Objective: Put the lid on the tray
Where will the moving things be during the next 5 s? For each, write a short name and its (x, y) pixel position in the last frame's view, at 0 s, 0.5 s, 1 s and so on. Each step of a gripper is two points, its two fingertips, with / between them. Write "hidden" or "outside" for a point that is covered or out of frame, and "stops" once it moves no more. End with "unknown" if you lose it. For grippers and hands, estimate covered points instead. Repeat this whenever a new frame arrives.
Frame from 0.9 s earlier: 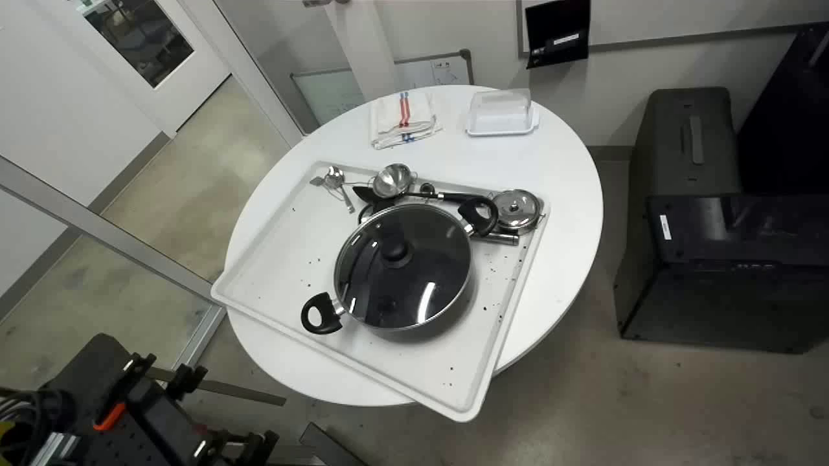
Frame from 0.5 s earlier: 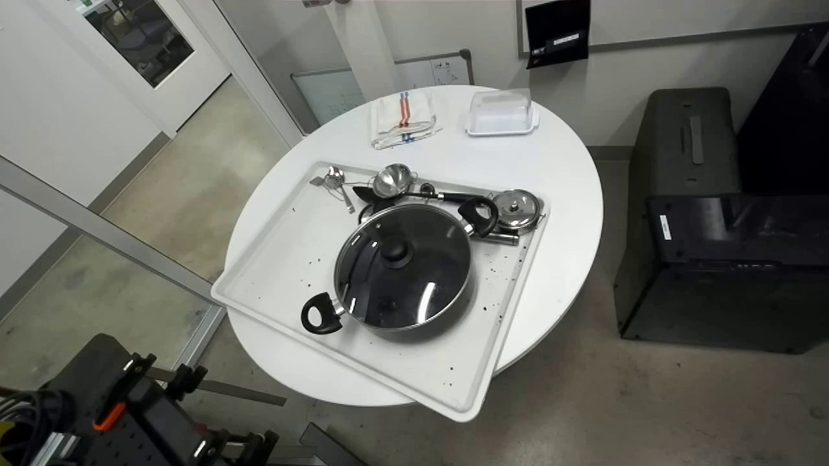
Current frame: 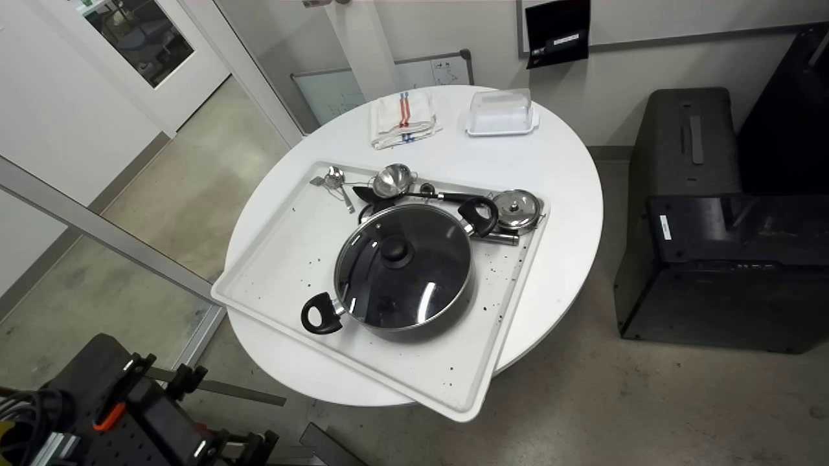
gripper: outside (42, 104)/(13, 118) (168, 126)/(126, 125) (260, 157)/(219, 145) (324, 184)/(288, 165) (366, 214)/(333, 190) (389, 234)/(359, 208) (396, 255)/(367, 228) (404, 263)/(375, 237) (406, 262)/(383, 242) (405, 259)/(389, 246)

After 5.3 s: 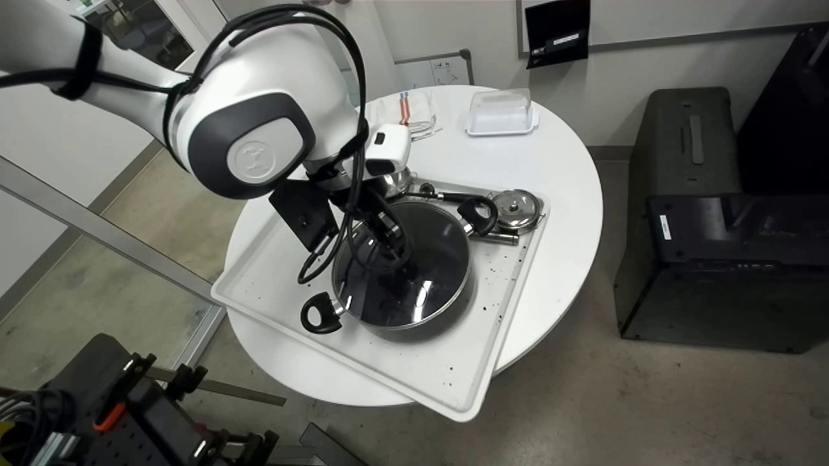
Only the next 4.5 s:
glass lid with black knob: (400, 263) (384, 249) (356, 237) (318, 239) (288, 244) (274, 246) (284, 244) (305, 242) (328, 248) (330, 251)
gripper: (403, 258)/(388, 244) (388, 241)/(373, 228) (358, 227)/(342, 217) (321, 225)/(304, 222) (287, 227)/(270, 229) (270, 228)/(253, 233) (276, 231)/(259, 235) (304, 227)/(287, 233) (331, 235)/(313, 241) (333, 237)/(316, 244)

